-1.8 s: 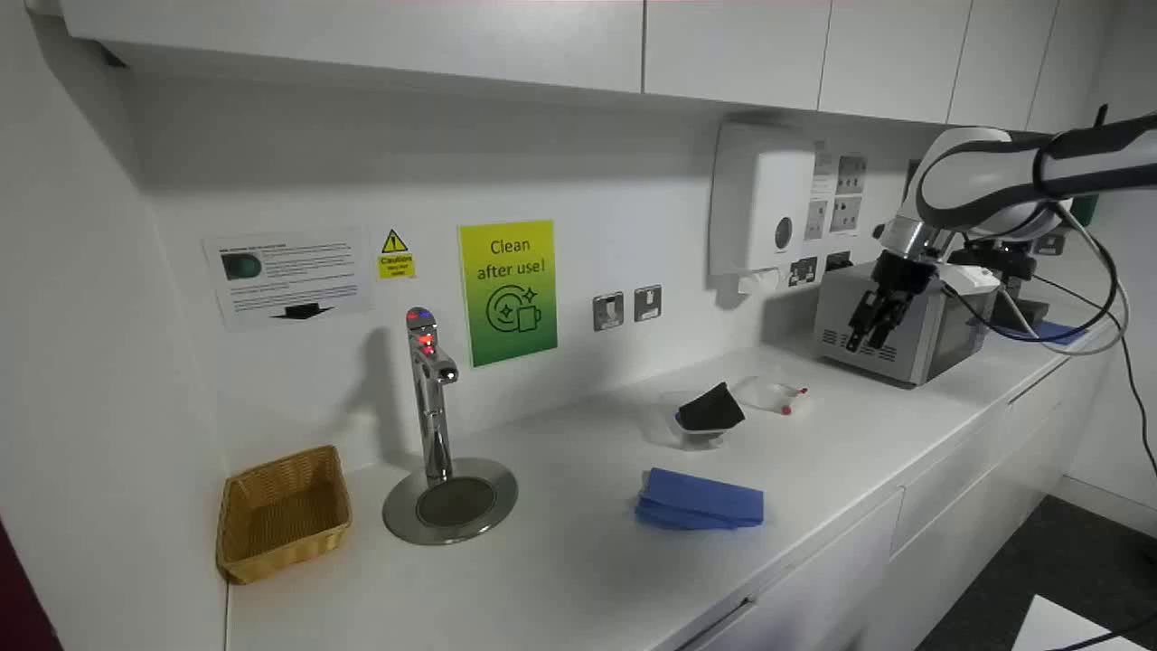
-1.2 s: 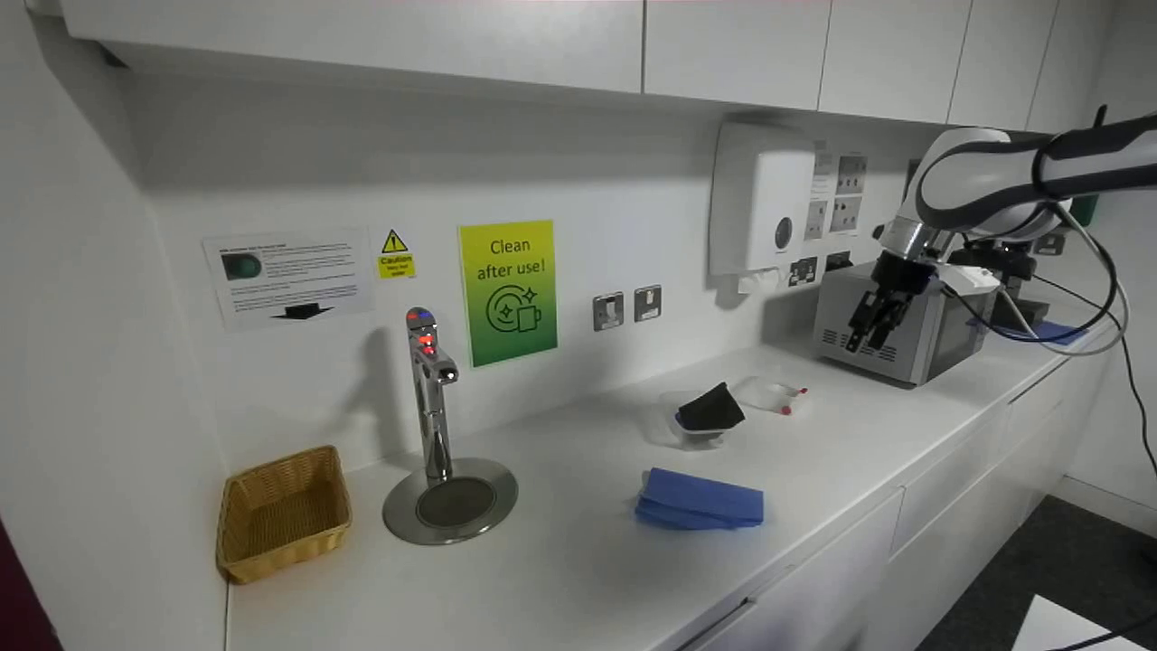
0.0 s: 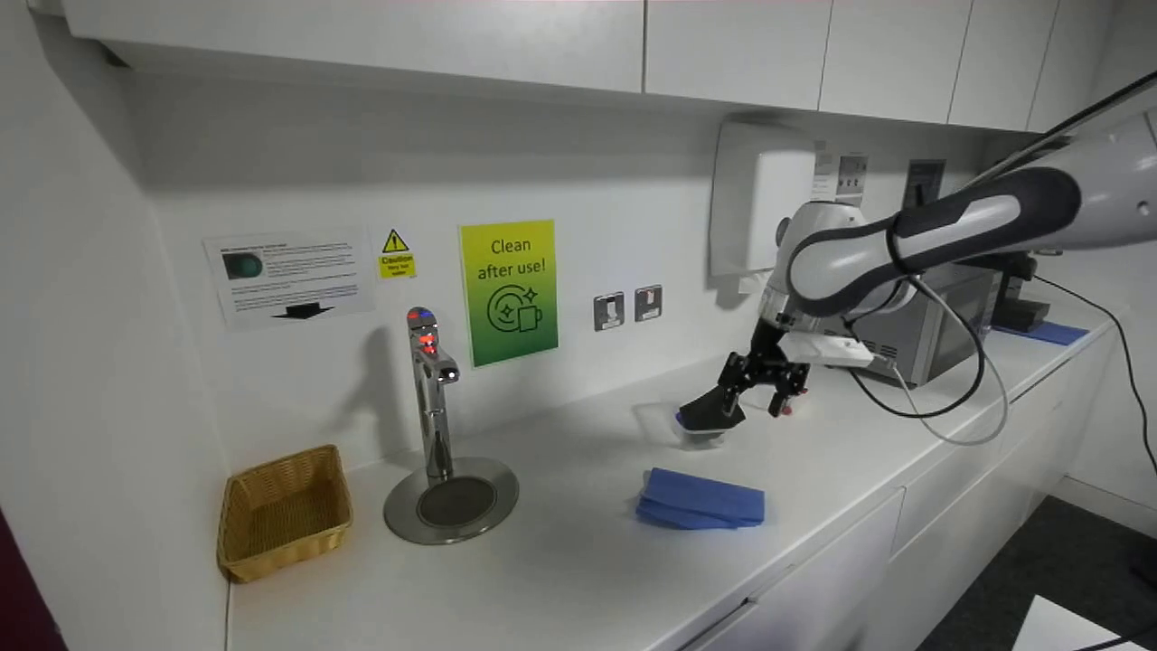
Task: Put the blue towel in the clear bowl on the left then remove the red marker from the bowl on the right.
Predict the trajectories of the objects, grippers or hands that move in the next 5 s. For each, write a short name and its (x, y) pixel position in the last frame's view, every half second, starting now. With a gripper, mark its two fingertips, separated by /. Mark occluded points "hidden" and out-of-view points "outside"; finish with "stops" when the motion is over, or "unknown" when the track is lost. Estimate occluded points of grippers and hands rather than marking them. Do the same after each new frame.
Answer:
gripper: (771, 413)/(729, 413) (765, 447)/(713, 443) (766, 449)/(714, 445) (772, 468)/(717, 455) (770, 496)/(715, 478) (769, 515)/(713, 502) (765, 515)/(709, 503) (758, 520)/(705, 505) (757, 529)/(706, 513) (733, 519)/(710, 511) (726, 507)/(721, 505)

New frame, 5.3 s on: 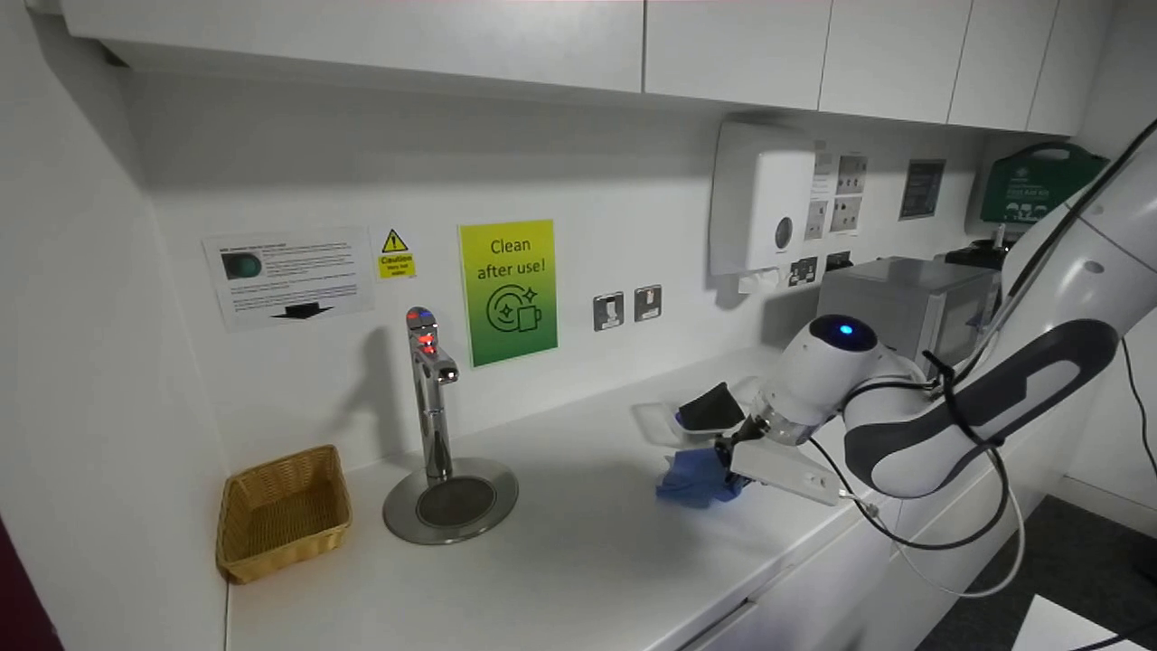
blue towel: (705, 477) (712, 444) (725, 415) (757, 387) (764, 366) (744, 366) (725, 377) (722, 378) (717, 377) (713, 385) (710, 389)
gripper: (733, 484)/(728, 483) (736, 448)/(731, 446) (756, 418)/(750, 416) (791, 382)/(785, 381) (792, 350)/(786, 350) (757, 337)/(751, 338) (741, 365)/(736, 365) (740, 366)/(736, 367) (731, 363)/(726, 364) (720, 379)/(716, 379) (712, 388)/(707, 387)

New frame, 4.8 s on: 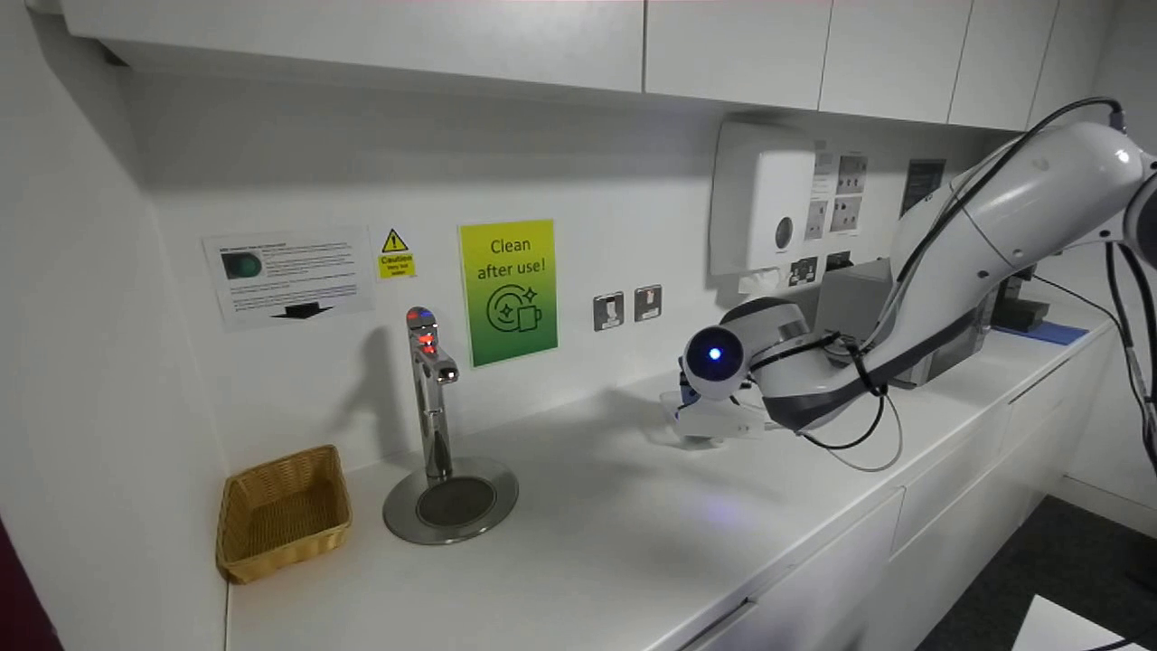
blue towel: (711, 389) (708, 387) (707, 381) (707, 385) (708, 392) (708, 400) (709, 406) stops
gripper: (714, 385)/(710, 385) (710, 384)/(706, 384) (708, 373)/(704, 373) (703, 377)/(699, 376) (701, 387)/(696, 386) (710, 401)/(705, 400) (712, 413)/(708, 412) (719, 421)/(705, 418) (734, 424)/(696, 419) (743, 403)/(696, 399) (738, 433)/(687, 434)

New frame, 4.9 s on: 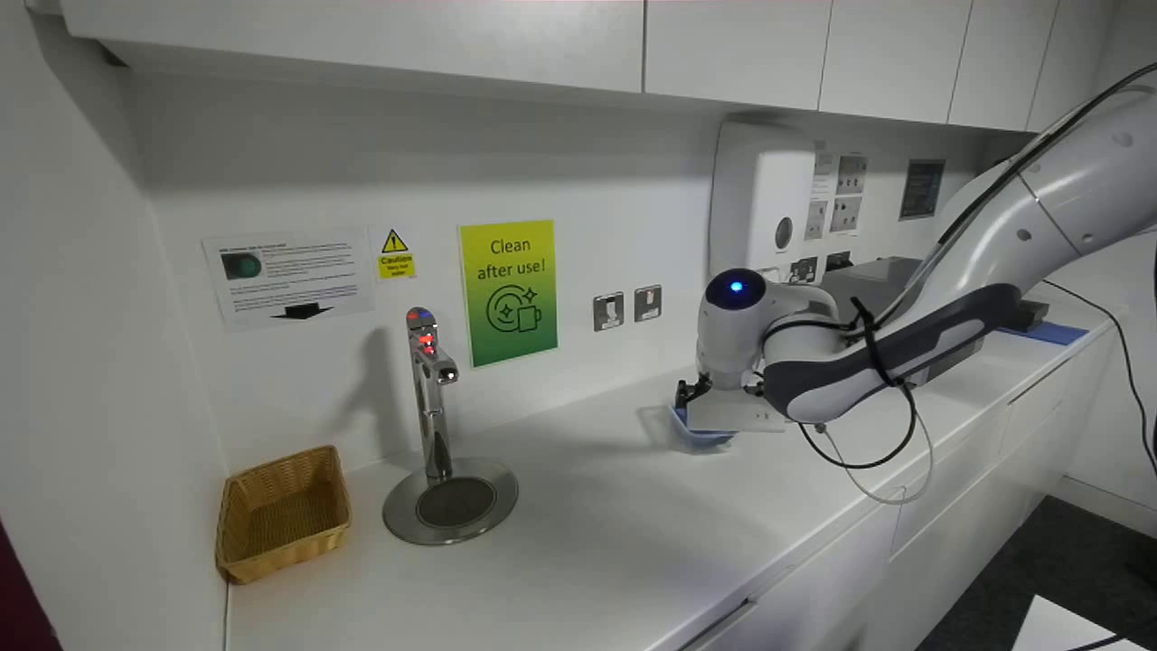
gripper: (739, 420)/(690, 419) (745, 465)/(692, 474) (787, 483)/(739, 506) (787, 484)/(740, 507) (798, 466)/(748, 479) (850, 426)/(798, 420) (896, 398)/(843, 385) (903, 382)/(852, 367) (902, 383)/(851, 368) (875, 364)/(830, 343) (842, 353)/(806, 333)

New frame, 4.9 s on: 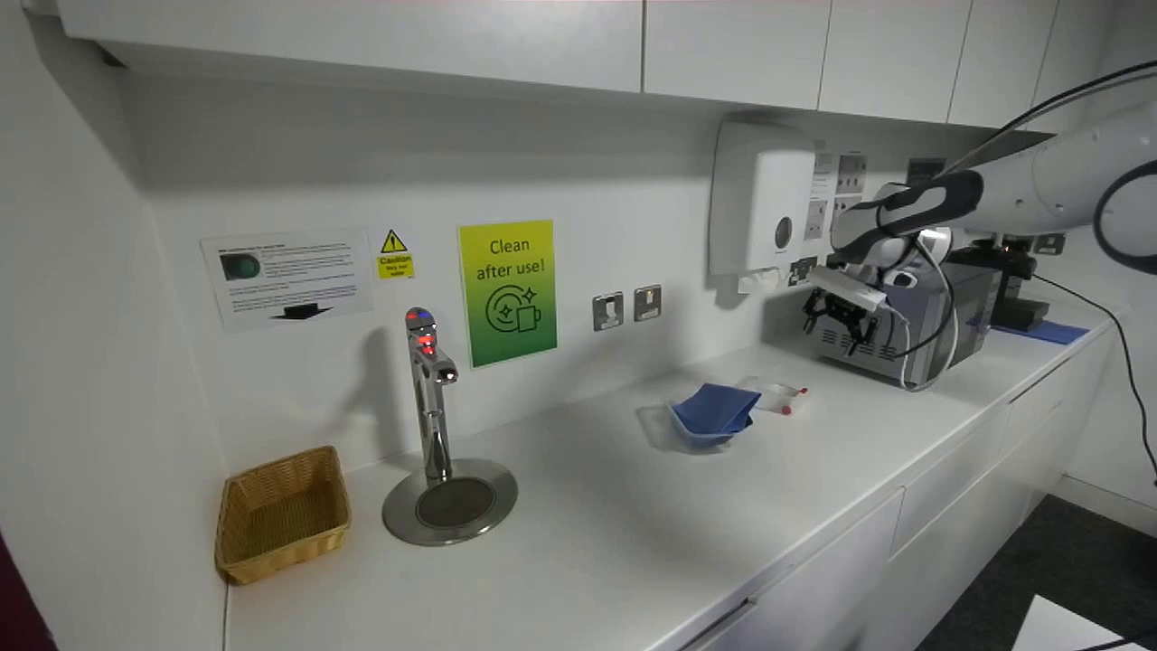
gripper: (846, 354)/(809, 334) (823, 350)/(790, 333) (815, 358)/(783, 345) (811, 371)/(785, 361) (807, 375)/(784, 367) (805, 379)/(782, 372) (805, 390)/(784, 383) stops

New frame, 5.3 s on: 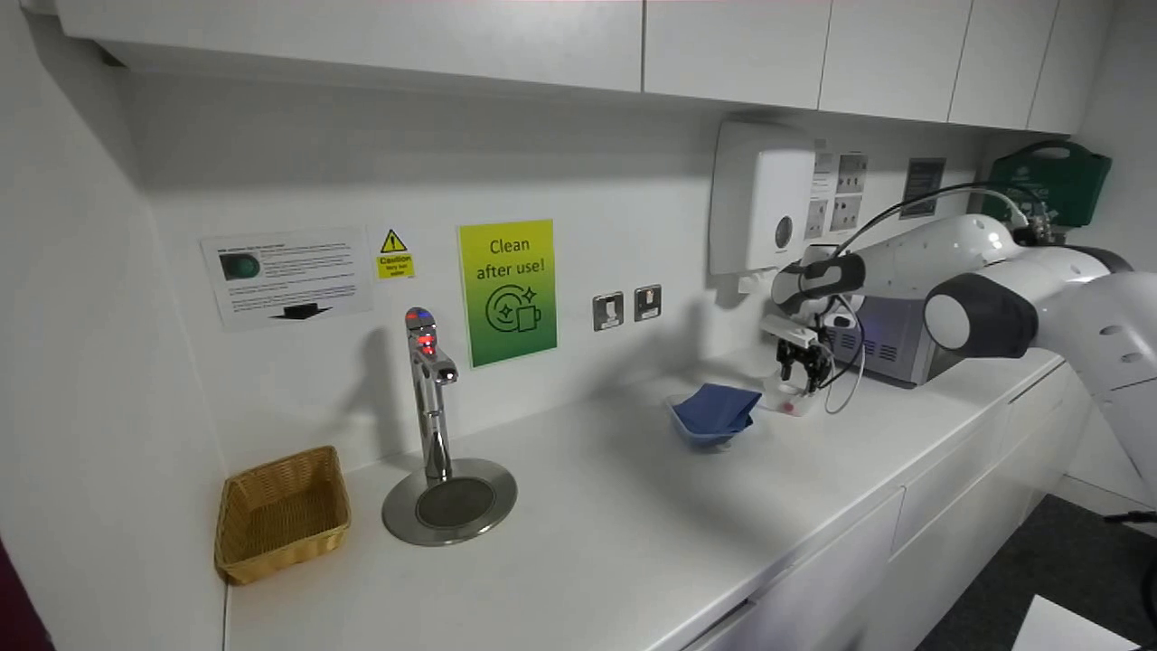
gripper: (809, 392)/(787, 380) (810, 397)/(785, 386) (821, 406)/(787, 396) (825, 405)/(790, 396) (826, 400)/(789, 392) (827, 399)/(789, 393) (825, 406)/(787, 399) (821, 409)/(788, 402) (810, 407)/(797, 404) (802, 403)/(793, 400) (795, 389)/(786, 387)

